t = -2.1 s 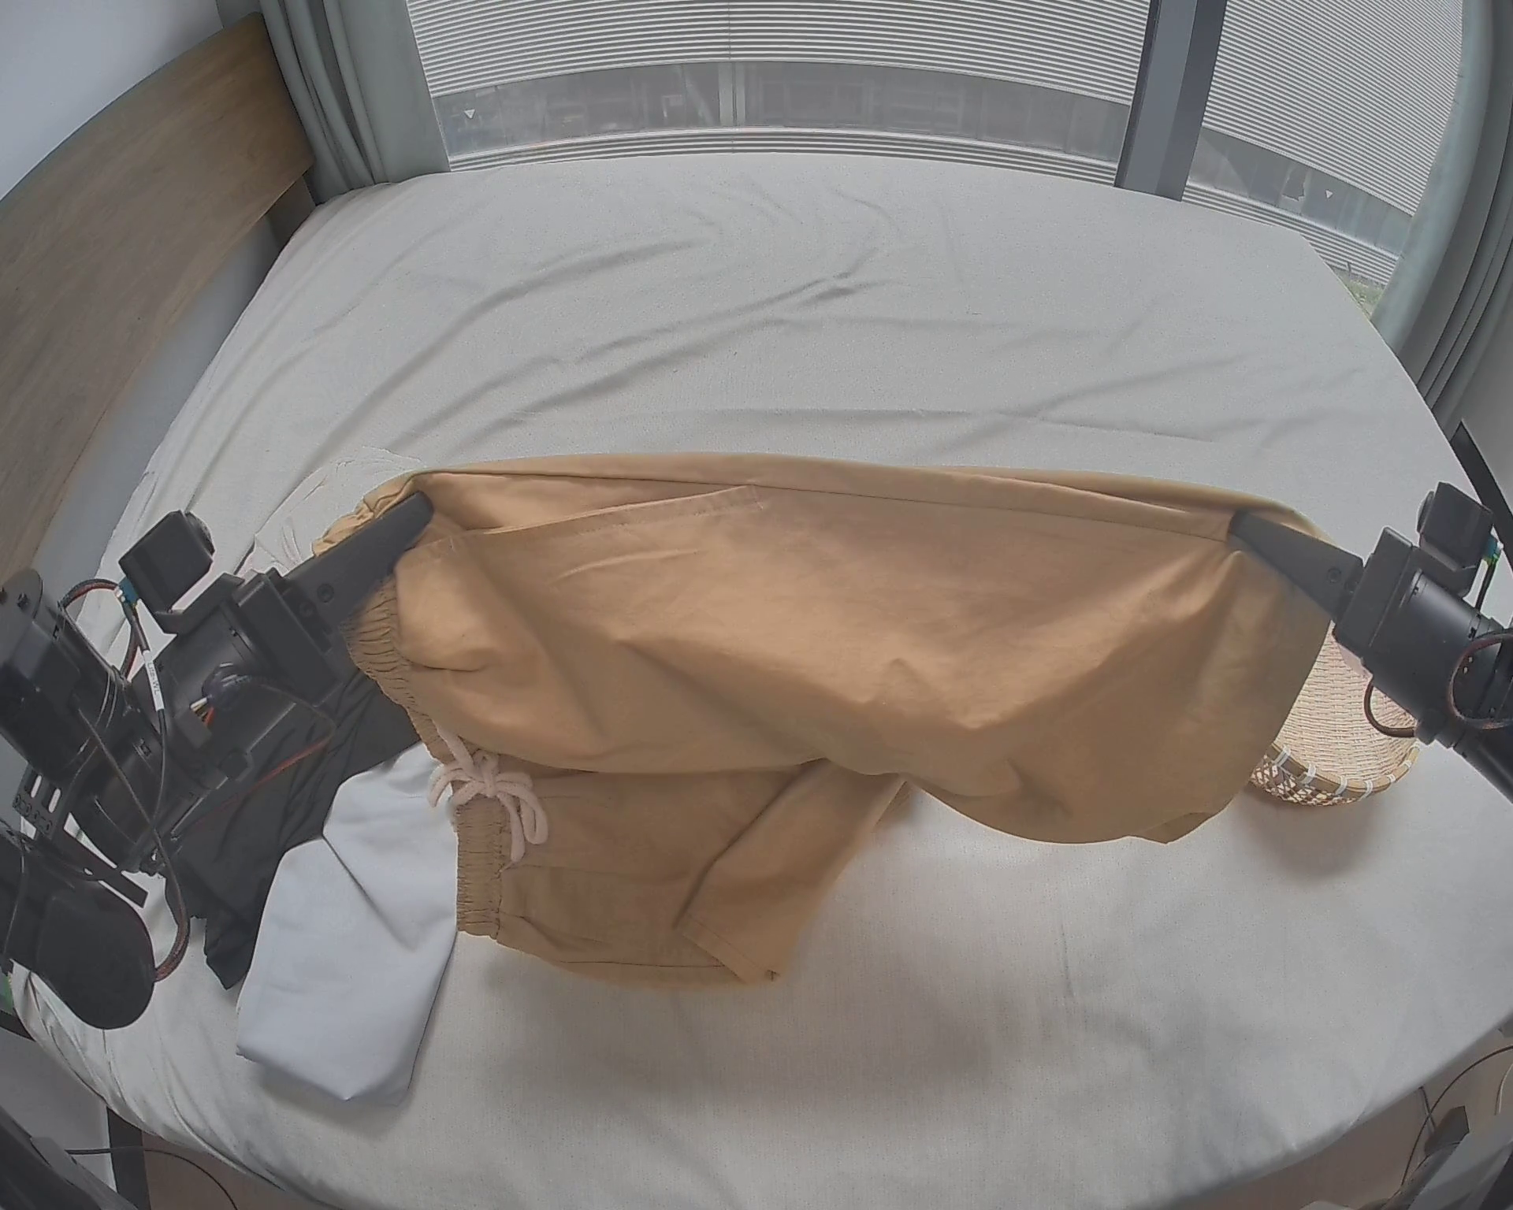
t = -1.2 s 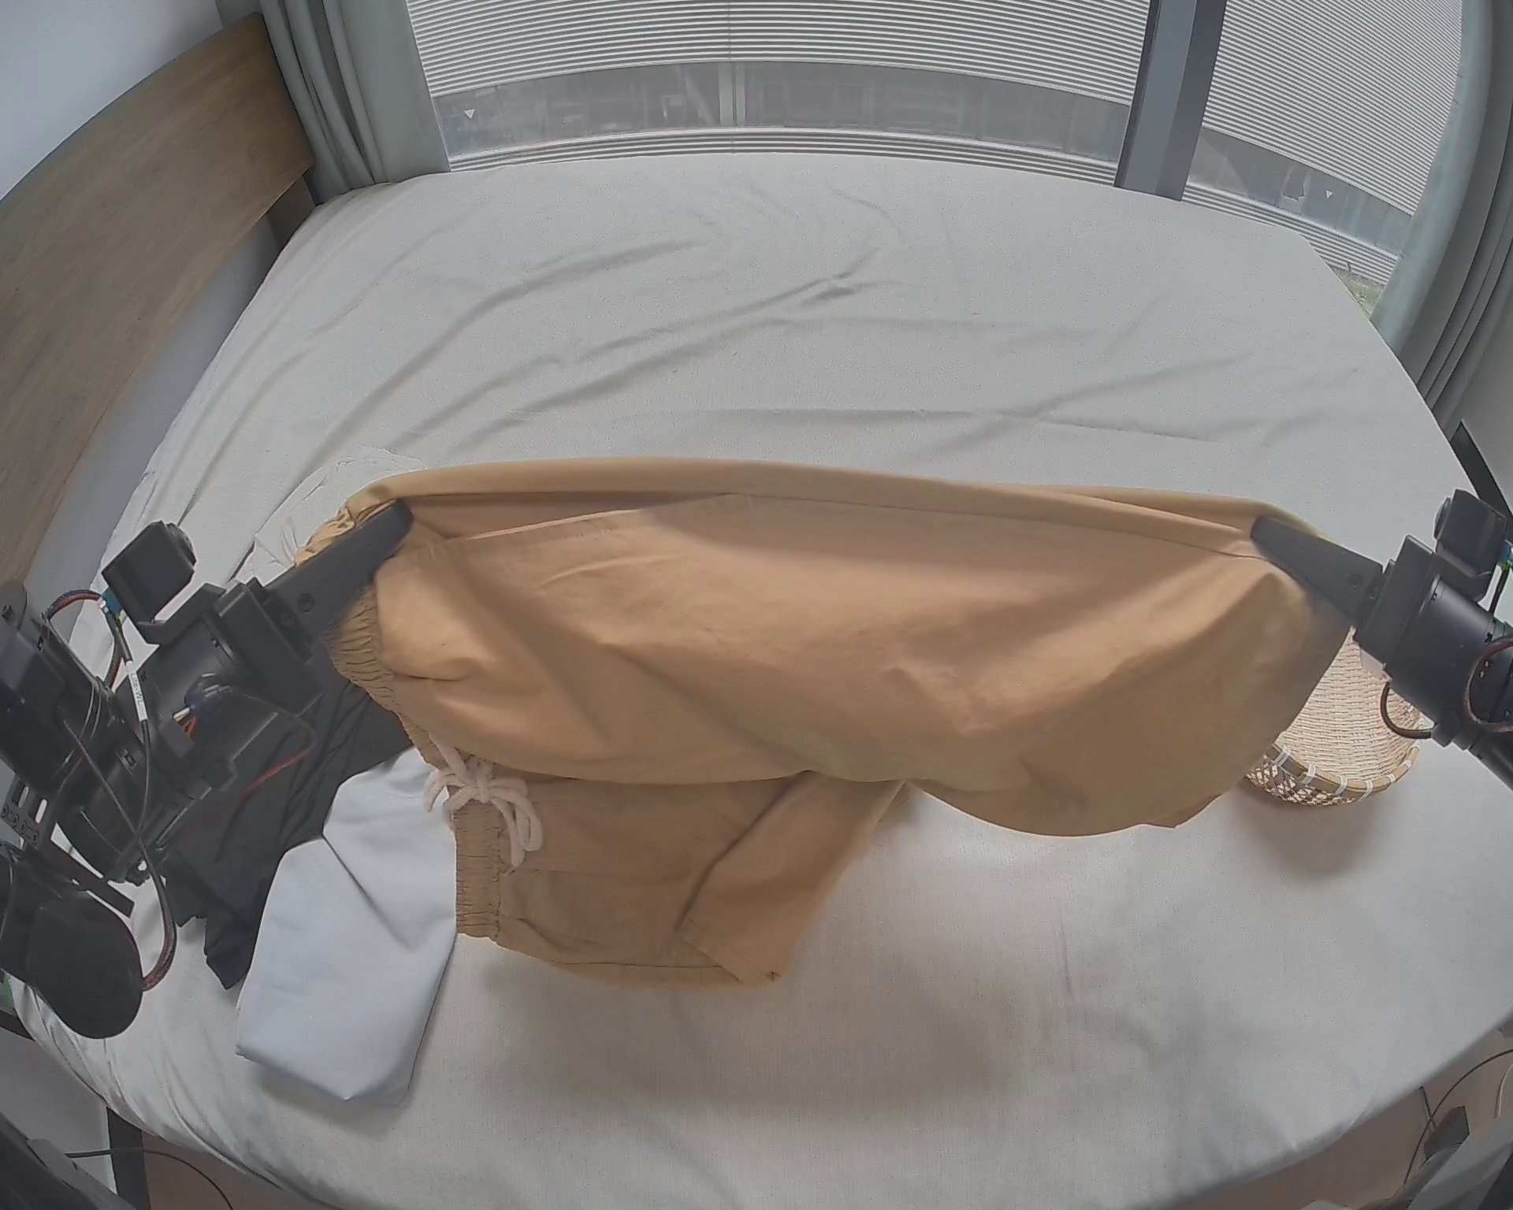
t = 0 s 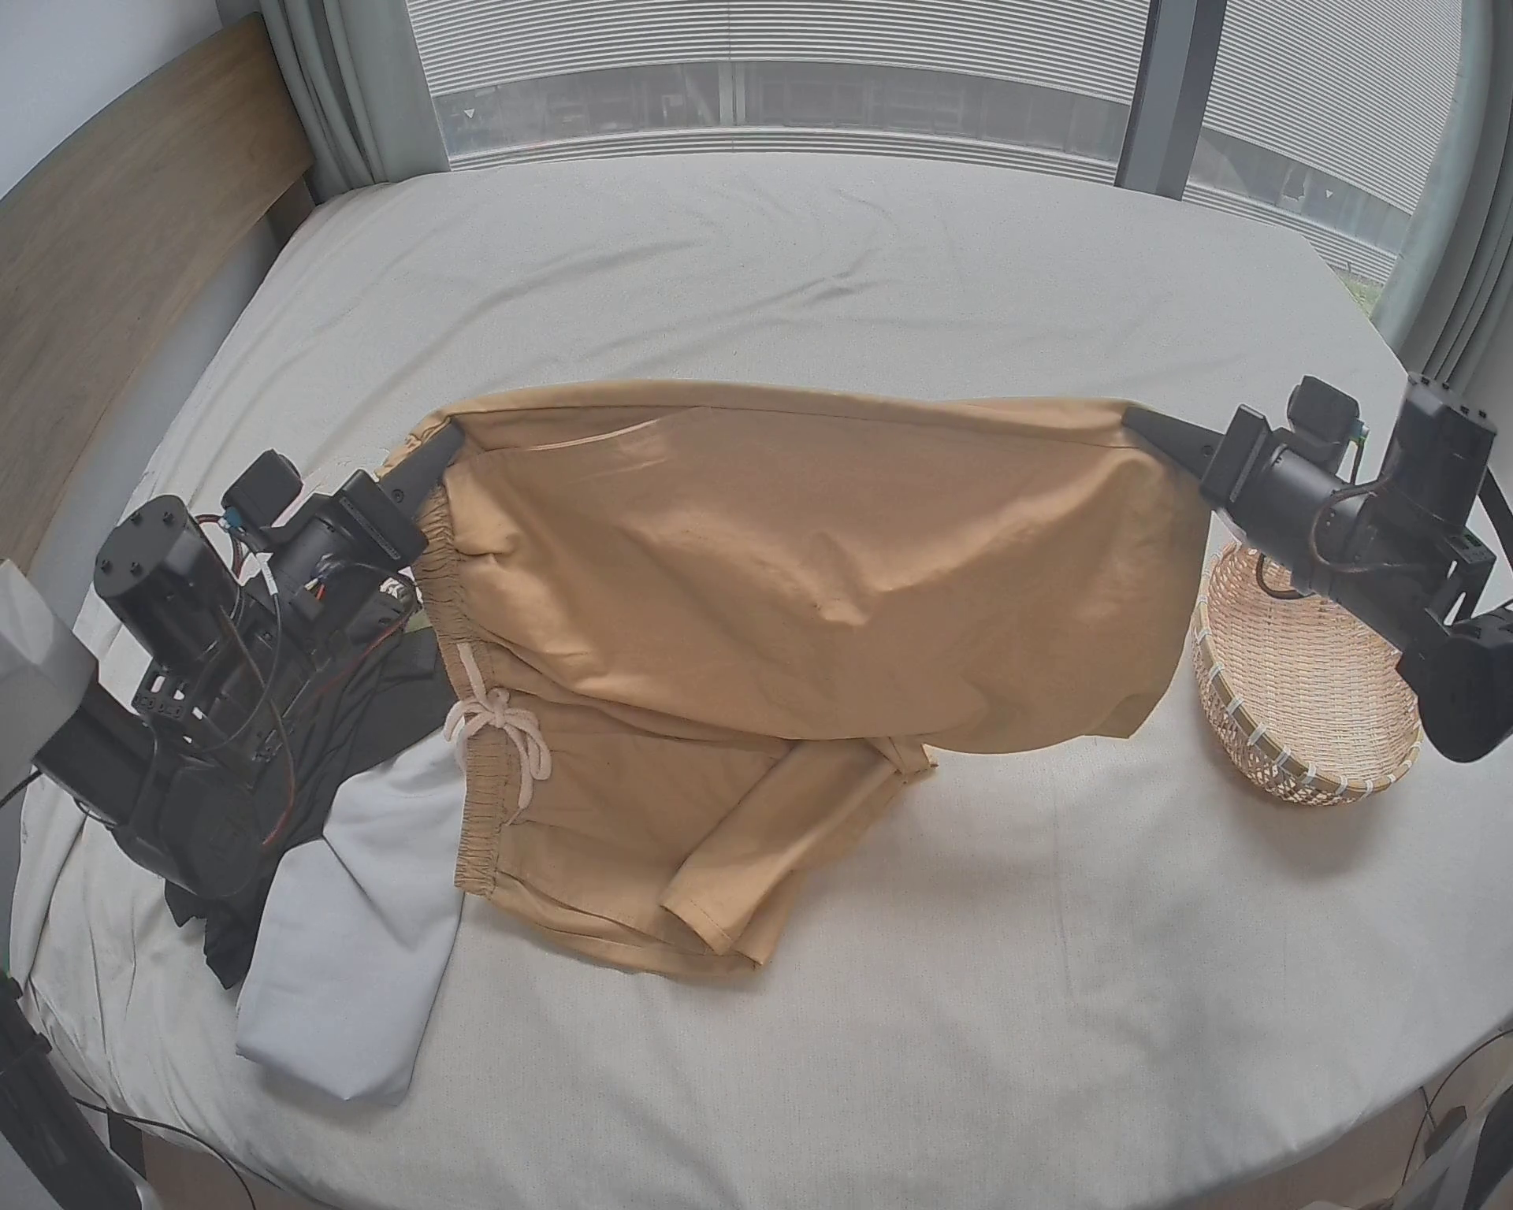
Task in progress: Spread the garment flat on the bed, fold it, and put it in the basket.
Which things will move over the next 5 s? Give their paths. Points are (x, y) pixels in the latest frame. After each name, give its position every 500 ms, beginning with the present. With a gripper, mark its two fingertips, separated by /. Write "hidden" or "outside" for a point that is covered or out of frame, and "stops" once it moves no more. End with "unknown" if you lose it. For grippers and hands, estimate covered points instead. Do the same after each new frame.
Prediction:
tan drawstring shorts: (771, 631) (761, 643) (738, 662) (723, 682) (713, 696) stops
robot's left gripper: (454, 437)/(458, 434) (489, 446)/(493, 443) (475, 482)/(531, 445) (467, 519)/(530, 475) (422, 627)/(493, 597) (437, 671)/(511, 649) (441, 673)/(517, 654) (439, 678)/(516, 660) (438, 683)/(515, 665) stops
robot's right gripper: (1126, 407)/(1129, 410) (1075, 423)/(1078, 425) (1054, 428)/(1086, 451) (1035, 478)/(1097, 517) (972, 600)/(1042, 622) (910, 736)/(988, 746) (853, 802)/(935, 805) (821, 803)/(903, 806) (856, 797)/(861, 797) (917, 831)/(921, 831) (844, 806)/(922, 808)

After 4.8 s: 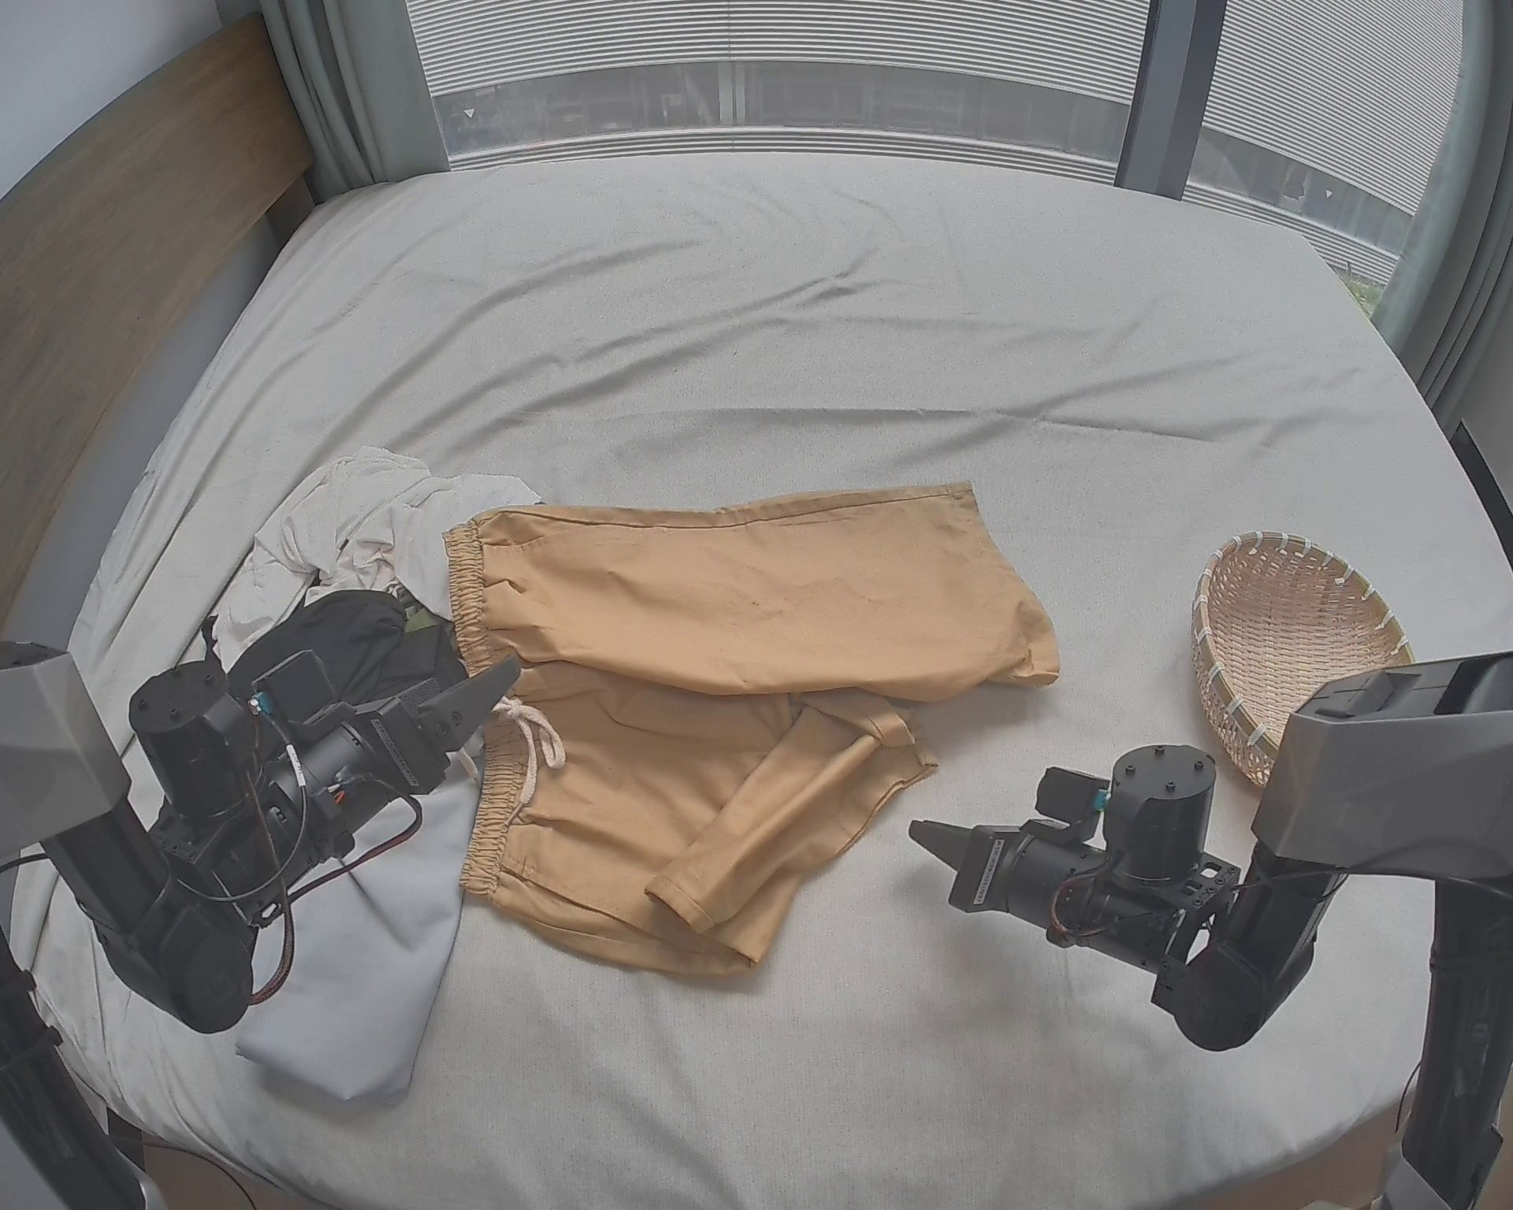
tan drawstring shorts: (712, 697) (712, 697) (712, 697) (722, 705) (736, 714) (749, 724) stops
robot's right gripper: (907, 816)/(925, 816) (815, 804)/(903, 808) (840, 798)/(845, 798) (891, 822)/(895, 823) (987, 816)/(990, 817) (1045, 788)/(1049, 789) (1065, 776)/(1068, 777) (1004, 775)/(1078, 795) (941, 818)/(1015, 837) (923, 849)/(995, 866) (963, 870)/(1026, 886)

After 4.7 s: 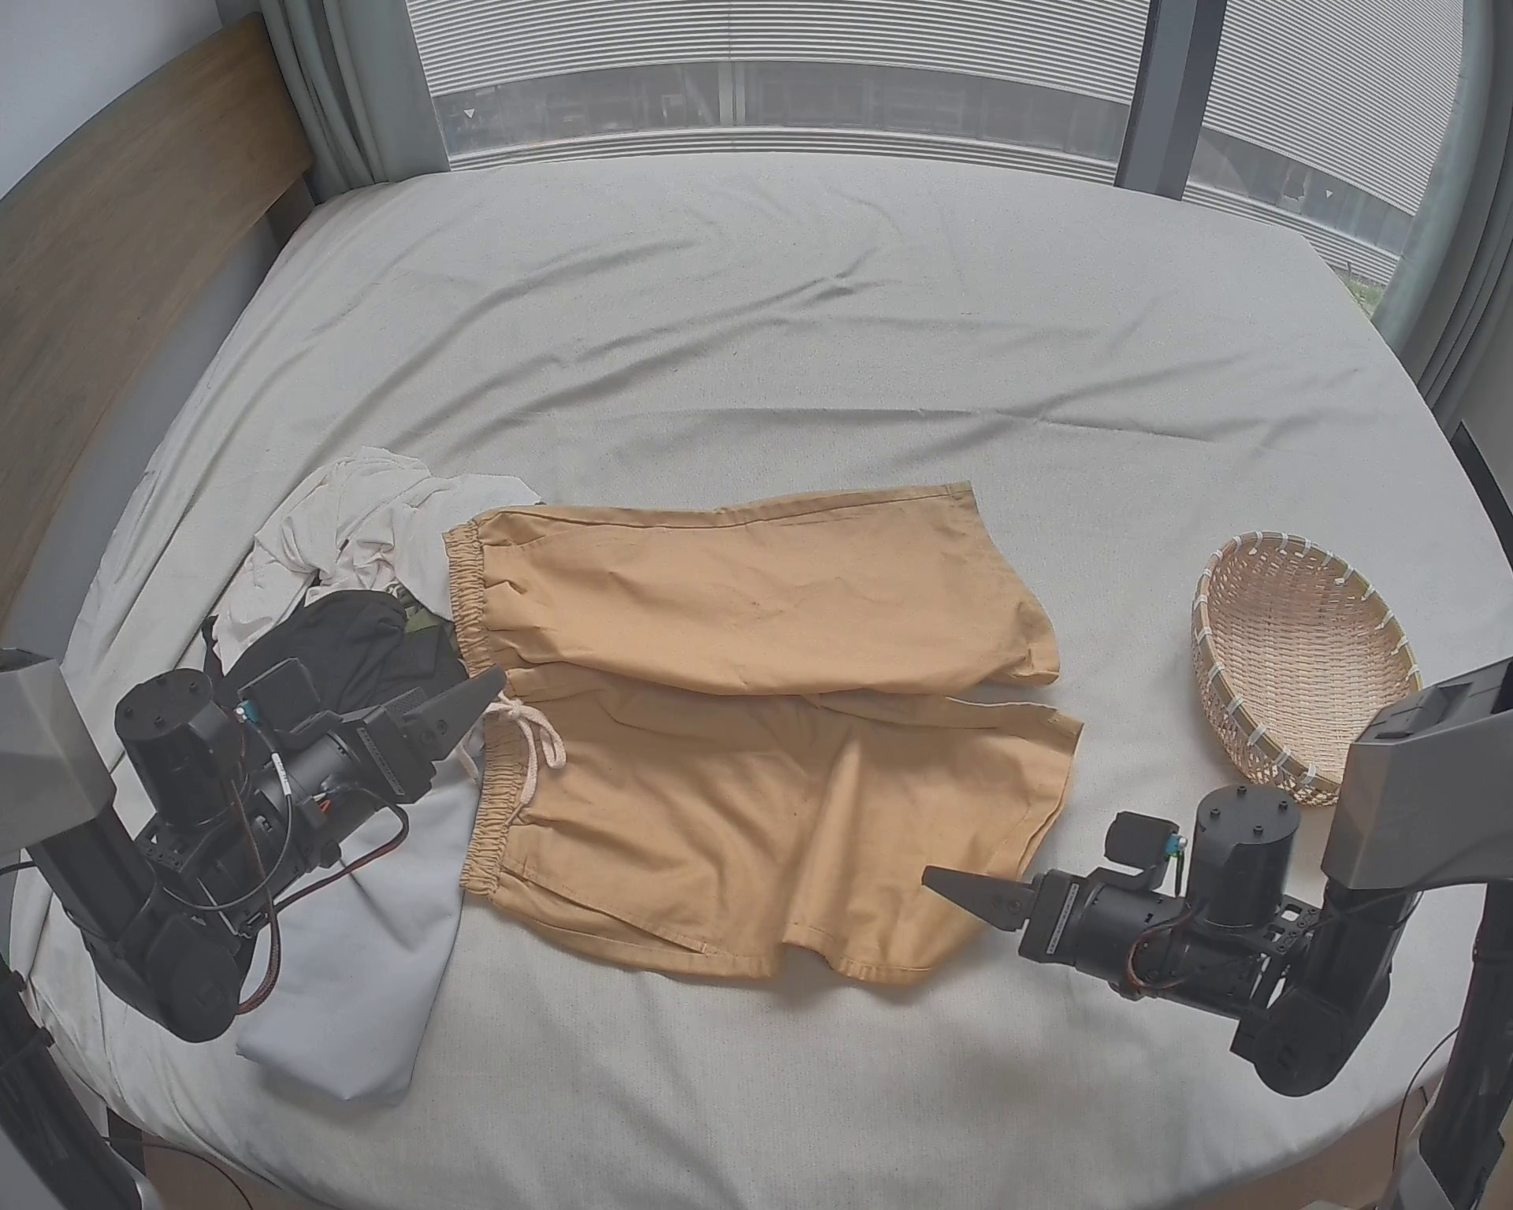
robot's left gripper: (421, 693)/(498, 674) (424, 703)/(500, 684) (423, 718)/(499, 700) (421, 721)/(498, 703) (421, 727)/(497, 708) (412, 827)/(487, 808) (439, 905)/(512, 883) (460, 899)/(534, 878) (470, 881)/(543, 860) (493, 870)/(503, 867) (491, 883)/(498, 881)
robot's right gripper: (933, 870)/(1003, 884) (992, 860)/(1052, 878) (970, 955)/(1044, 961) (922, 975)/(1001, 978) (965, 984)/(970, 984) (1034, 969)/(1038, 969) (1045, 963)/(1049, 963) (1046, 962)/(1050, 963) (1050, 965)/(1055, 965) (1050, 966)/(1055, 966) (1068, 978)/(1072, 978)

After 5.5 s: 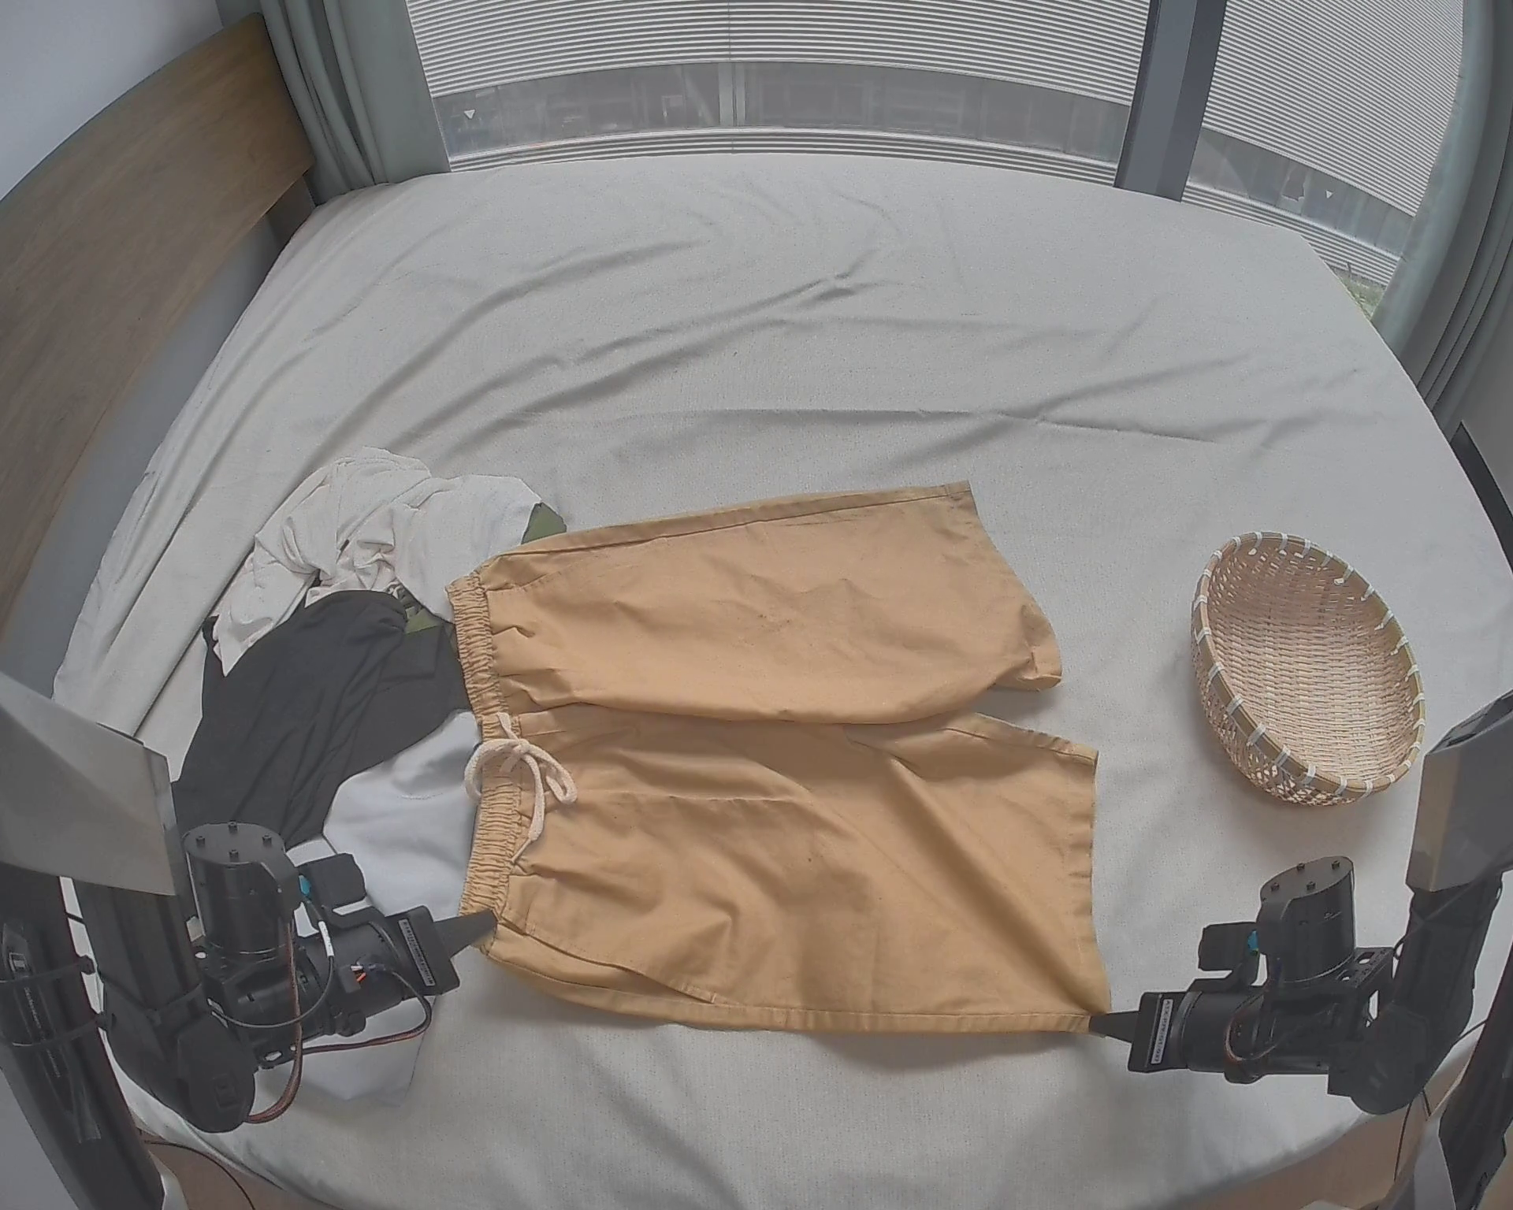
tan drawstring shorts: (775, 770) (775, 781) (775, 787) (775, 787) (774, 796) (771, 821) (767, 830) (763, 787) (770, 738) (785, 700) (780, 681)
robot's left gripper: (485, 924)/(491, 923) (479, 969)/(486, 968) (481, 973)/(488, 972) (482, 973)/(488, 973) (475, 973)/(482, 972) (469, 1049)/(475, 1049) (452, 1039)/(458, 1039) (436, 882)/(440, 880) (424, 836)/(428, 834) (403, 793)/(407, 790) (400, 780)/(403, 777)
robot's right gripper: (1097, 1018)/(1102, 1018) (1096, 1010)/(1111, 1008) (1040, 1002)/(1121, 995) (1067, 1012)/(1072, 1012) (1071, 1045)/(1076, 1045) (1069, 1059)/(1074, 1057) (1082, 1061)/(1087, 1060) (1098, 910)/(1102, 910) (1100, 715)/(1104, 716) (1109, 600)/(1113, 602) (1097, 534)/(1101, 537)

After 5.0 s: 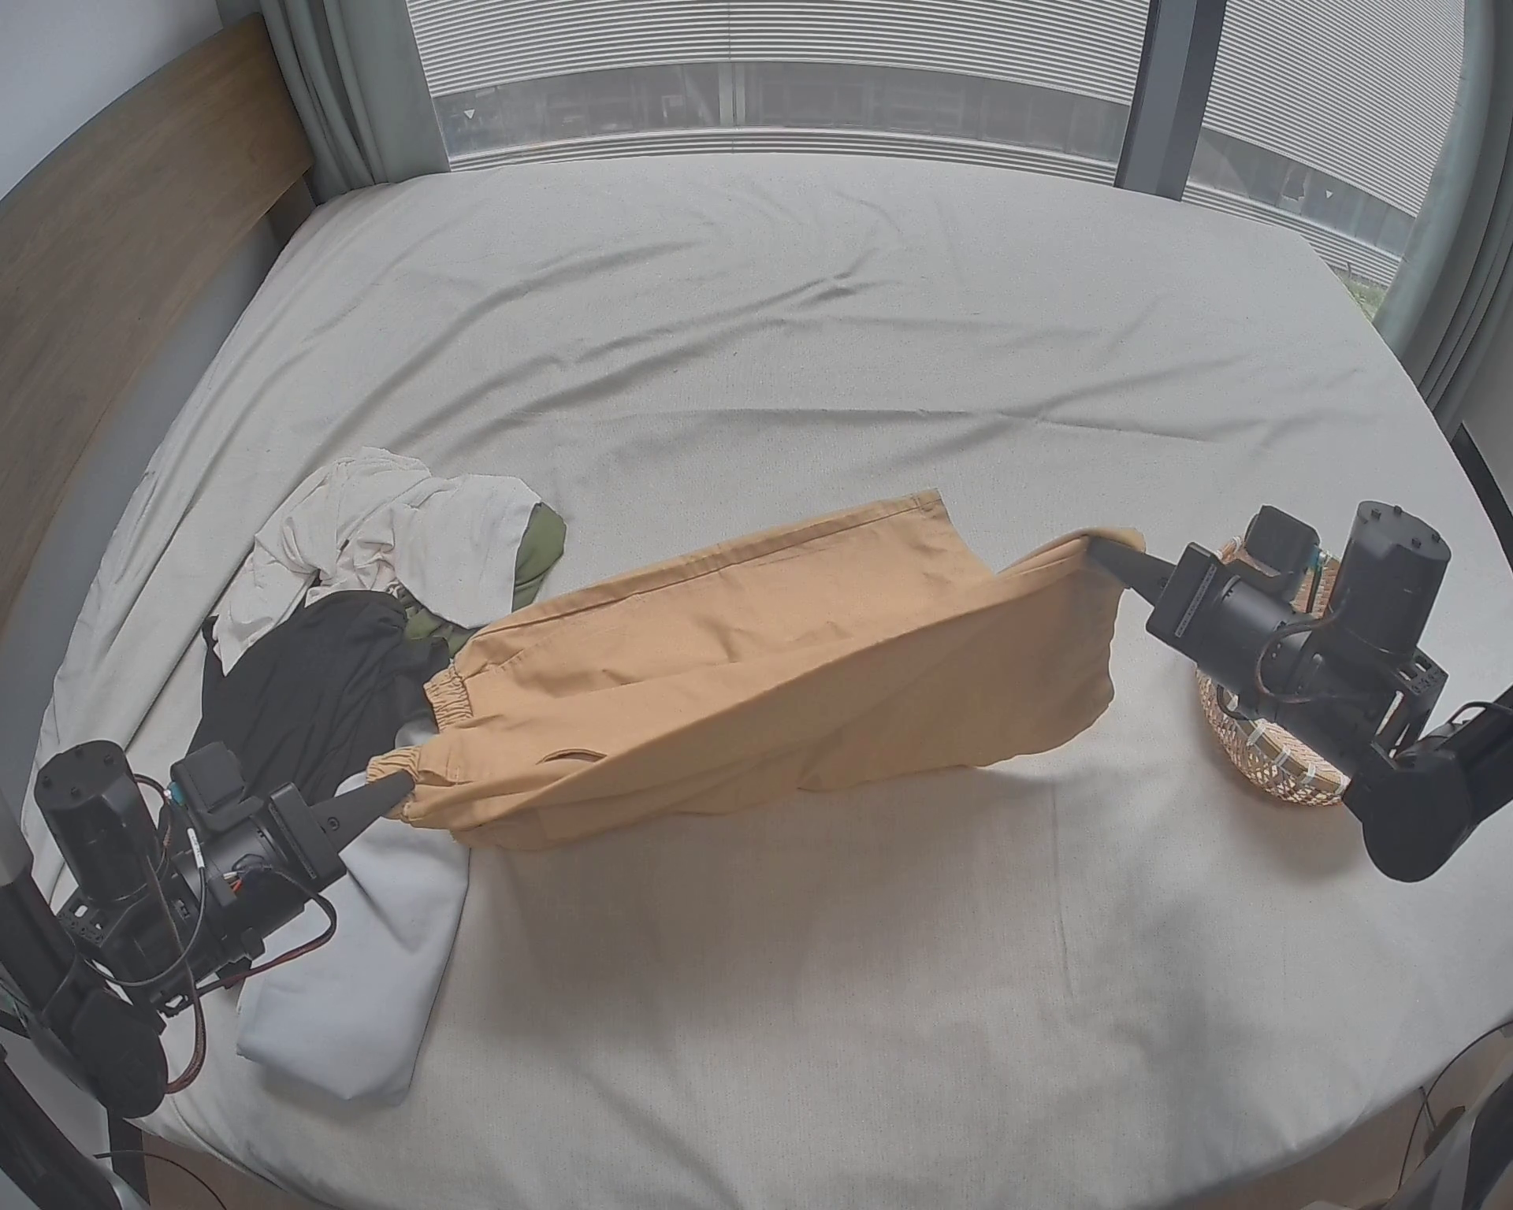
tan drawstring shorts: (780, 681) (764, 676) (756, 676) (750, 674) (745, 678) (745, 678) (745, 678) (745, 678) (749, 682) (761, 692) (787, 710)
robot's left gripper: (400, 780)/(403, 777) (403, 743)/(406, 739) (408, 730)/(412, 726) (402, 730)/(427, 696) (376, 726)/(422, 661) (441, 759)/(498, 707) (463, 792)/(537, 767) (458, 799)/(532, 775) (448, 803)/(523, 776) (446, 803)/(520, 775) (433, 802)/(506, 772)
robot's right gripper: (1097, 534)/(1101, 537) (1054, 500)/(1058, 503) (1011, 485)/(1015, 487) (984, 471)/(996, 479) (965, 478)/(1033, 518) (1005, 653)/(1075, 685) (1001, 700)/(1068, 735) (958, 676)/(1025, 713) (929, 653)/(996, 690) (974, 664)/(979, 667) (1031, 703)/(1036, 706)

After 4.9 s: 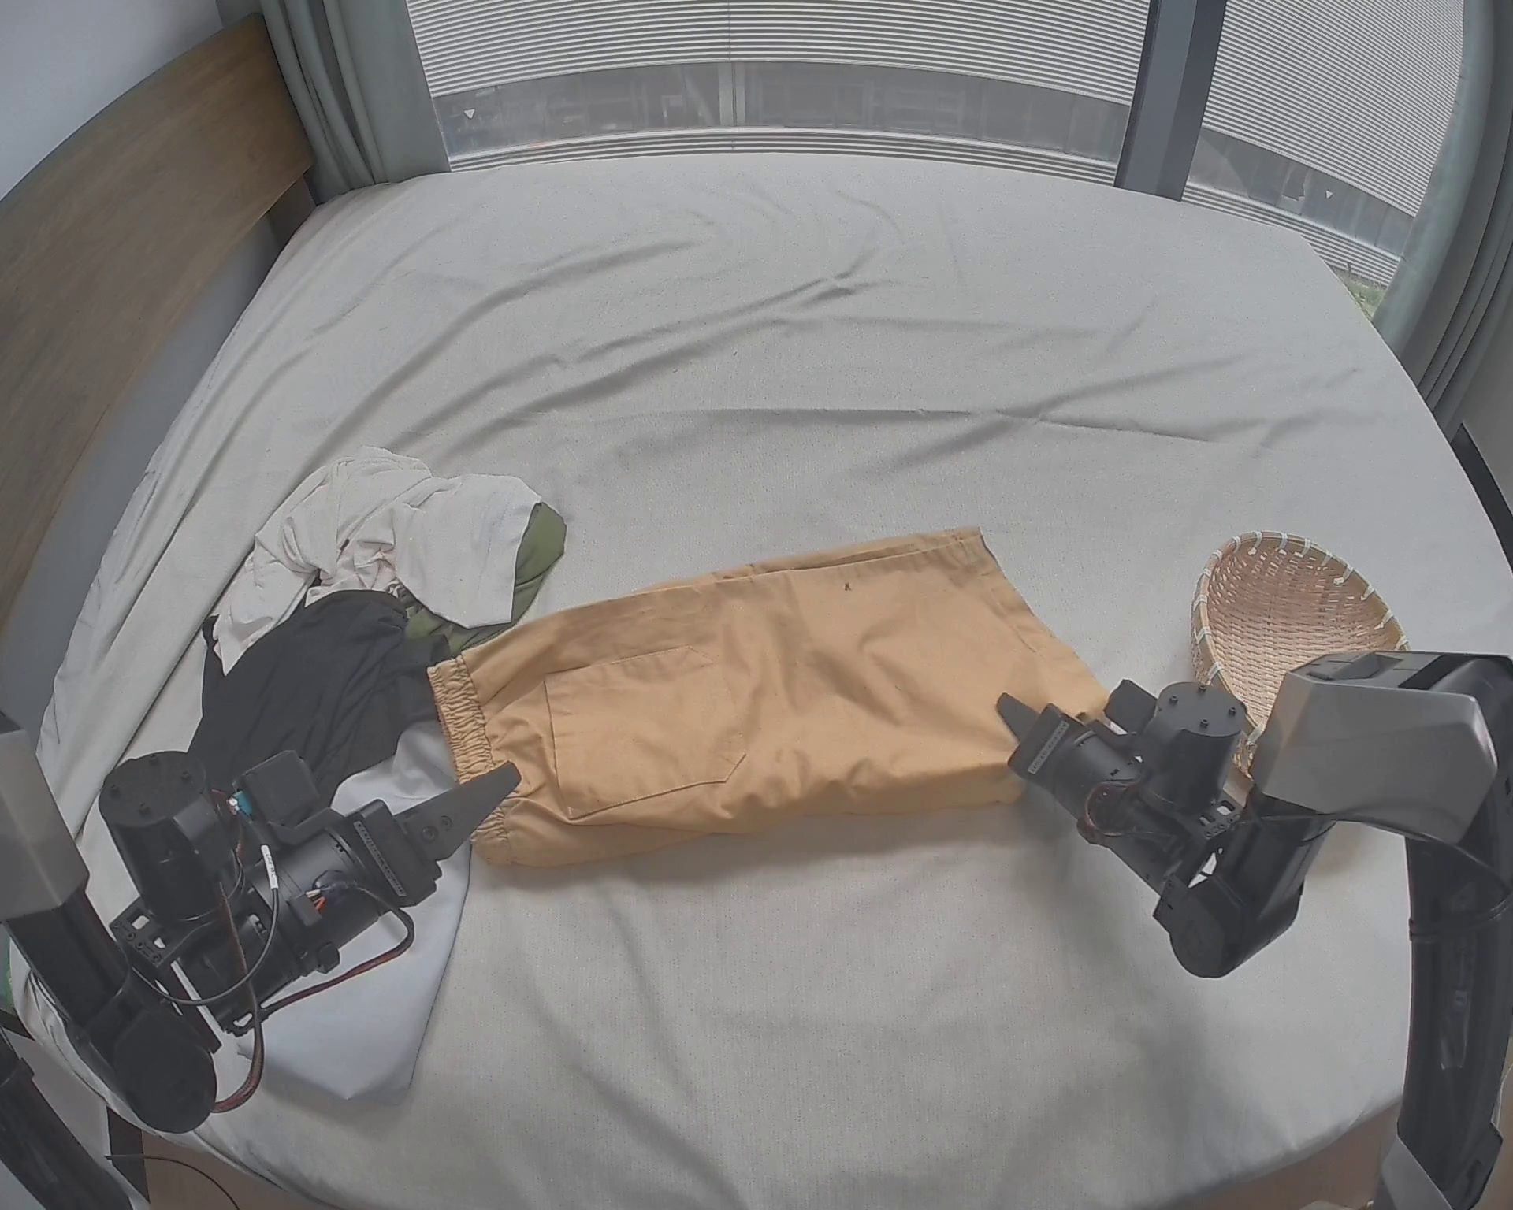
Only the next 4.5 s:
tan drawstring shorts: (771, 700) (843, 738) (869, 751) (866, 753) (865, 754) (865, 754) (865, 754) (863, 754) (778, 770) (709, 780)
robot's left gripper: (436, 802)/(510, 772) (449, 833)/(524, 803) (480, 859)/(558, 830) (515, 860)/(593, 832) (536, 858)/(615, 831) (555, 836)/(634, 809) (577, 819)/(652, 788) (602, 803)/(611, 798) (493, 802)/(502, 795) (433, 788)/(441, 781)
robot's right gripper: (1014, 699)/(1018, 701) (1107, 712)/(1112, 714) (1088, 738)/(1150, 762) (1165, 692)/(1225, 718) (1146, 658)/(1205, 682) (1134, 649)/(1193, 672) (1133, 655)/(1193, 677) (1135, 674)/(1194, 695) (1119, 681)/(1180, 701) (1110, 687)/(1172, 707)

